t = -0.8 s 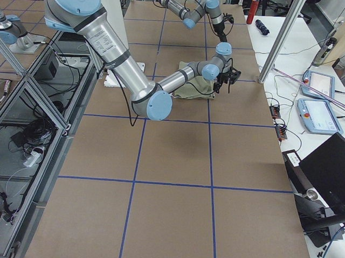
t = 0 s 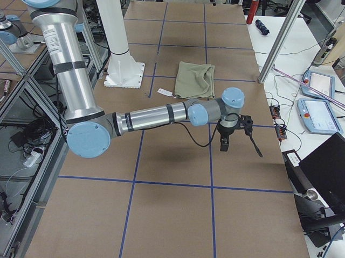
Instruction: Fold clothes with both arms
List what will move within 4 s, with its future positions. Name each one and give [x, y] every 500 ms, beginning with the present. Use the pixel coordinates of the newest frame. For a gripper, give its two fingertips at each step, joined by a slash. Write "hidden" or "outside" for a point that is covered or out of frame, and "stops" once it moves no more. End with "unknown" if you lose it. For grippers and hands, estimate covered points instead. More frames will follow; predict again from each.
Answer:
robot's left gripper: outside/[214, 6] outside/[201, 2] outside/[195, 4] outside stops
robot's right gripper: [223, 133]/[223, 148] [204, 153]/[207, 172] [194, 156]/[196, 175] [188, 161]/[188, 181] [184, 165]/[182, 184] [179, 167]/[177, 186] [180, 166]/[177, 186] [183, 165]/[181, 185] [185, 164]/[184, 183]

